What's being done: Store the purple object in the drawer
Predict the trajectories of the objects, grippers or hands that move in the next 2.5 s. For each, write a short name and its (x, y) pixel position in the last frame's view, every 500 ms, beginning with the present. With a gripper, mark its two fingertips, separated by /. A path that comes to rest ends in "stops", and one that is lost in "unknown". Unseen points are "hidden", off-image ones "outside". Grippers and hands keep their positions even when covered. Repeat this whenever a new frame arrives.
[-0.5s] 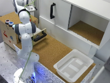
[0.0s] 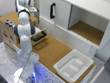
gripper: (26, 17)/(24, 18) (29, 23)/(27, 24) (32, 29)/(30, 29) (32, 30)/(30, 31) (32, 30)/(30, 31) (31, 25)/(27, 27)

